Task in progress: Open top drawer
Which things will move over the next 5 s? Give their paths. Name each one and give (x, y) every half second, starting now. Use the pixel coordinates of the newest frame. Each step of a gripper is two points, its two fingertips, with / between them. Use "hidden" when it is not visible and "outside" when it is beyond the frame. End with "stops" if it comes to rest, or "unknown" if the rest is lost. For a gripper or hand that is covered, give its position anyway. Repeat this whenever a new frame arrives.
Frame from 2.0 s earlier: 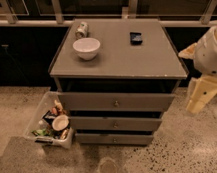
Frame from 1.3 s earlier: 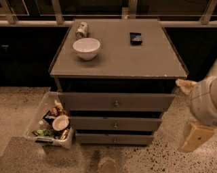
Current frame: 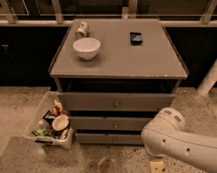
robot gripper with yellow fingers: (155, 139)/(157, 172) (153, 141)/(155, 172) (152, 142)/(154, 172) (151, 141)/(154, 172) (147, 137)/(154, 172) (145, 129)/(152, 169) (136, 114)/(145, 159) (127, 99)/(139, 148) (124, 94)/(136, 144) (125, 84)/(135, 130) (127, 81)/(134, 122)

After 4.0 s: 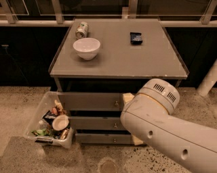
robot gripper with yellow fingers: (124, 94)/(136, 144) (125, 84)/(135, 130) (127, 81)/(134, 122) (130, 80)/(135, 117) (132, 80)/(135, 116) (132, 80)/(135, 116) (132, 81)/(135, 117) (133, 88)/(135, 123) (133, 94)/(135, 130) stops

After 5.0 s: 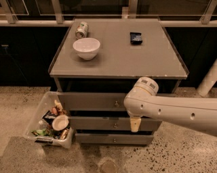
gray wooden drawer with metal knob: (116, 97) (116, 97) (116, 97) (116, 97) (116, 98) (116, 98) (116, 99) (116, 100) (116, 100) stops
robot gripper with yellow fingers: (133, 96)/(134, 131) (131, 92)/(132, 127) (130, 93)/(131, 122) (130, 95)/(131, 116) (130, 99)/(131, 108) (130, 99)/(131, 107) (131, 100)/(131, 108) (131, 100)/(132, 108) (131, 100)/(132, 108) (131, 101)/(132, 110) (132, 102)/(132, 111)

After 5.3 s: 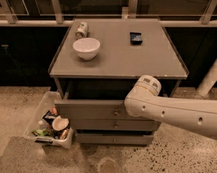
robot gripper with yellow fingers: (133, 103)/(133, 113) (133, 103)/(134, 113) (134, 103)/(134, 113) (134, 103)/(135, 113) (135, 102)/(136, 114) (135, 102)/(136, 114) (135, 102)/(136, 114) (135, 100)/(136, 117) (135, 93)/(136, 125) (134, 89)/(136, 130) (135, 94)/(137, 129)

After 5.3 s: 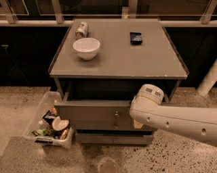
gray wooden drawer with metal knob: (116, 104) (116, 104) (116, 104) (116, 104) (116, 105) (116, 105) (116, 106) (117, 107) (117, 108) (117, 109) (117, 110)
robot gripper with yellow fingers: (135, 97)/(137, 128) (135, 102)/(136, 119) (135, 104)/(136, 116) (136, 106)/(137, 116) (136, 107)/(137, 117) (137, 108)/(138, 119) (137, 110)/(138, 120) (138, 112)/(139, 122) (138, 114)/(139, 124) (139, 116)/(140, 126) (139, 118)/(140, 128)

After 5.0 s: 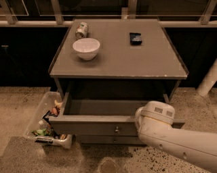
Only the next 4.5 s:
gray wooden drawer with metal knob: (117, 110) (117, 111) (117, 112) (117, 113) (117, 114) (117, 115) (116, 117) (117, 117) stops
robot gripper with yellow fingers: (139, 118)/(140, 128) (139, 119)/(140, 130) (140, 120)/(141, 131) (140, 122)/(141, 133) (140, 125)/(141, 135) (141, 127)/(142, 137) (141, 130)/(142, 140) (142, 131)/(143, 141) (143, 133)/(144, 143) (143, 134)/(144, 144)

